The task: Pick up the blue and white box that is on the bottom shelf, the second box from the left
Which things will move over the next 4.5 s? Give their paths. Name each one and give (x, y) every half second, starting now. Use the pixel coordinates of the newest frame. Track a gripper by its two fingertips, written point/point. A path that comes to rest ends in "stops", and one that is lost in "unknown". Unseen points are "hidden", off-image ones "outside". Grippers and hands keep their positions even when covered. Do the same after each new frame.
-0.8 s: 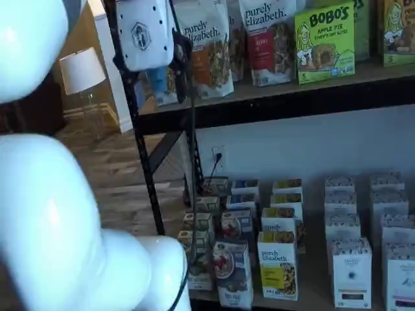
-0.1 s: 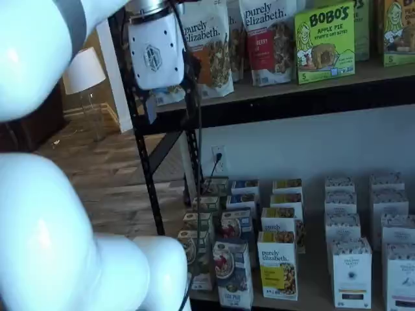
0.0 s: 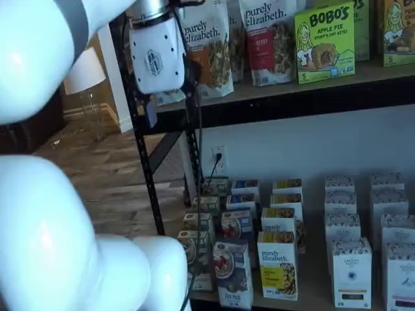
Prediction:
gripper: (154, 121)/(190, 117) (160, 143)/(194, 139) (171, 167)/(204, 164) (180, 188)/(211, 185) (186, 210)/(216, 208) (192, 230)/(222, 228) (192, 236)/(221, 235) (193, 239)/(220, 238) (194, 235)/(220, 234) (200, 239)/(226, 238)

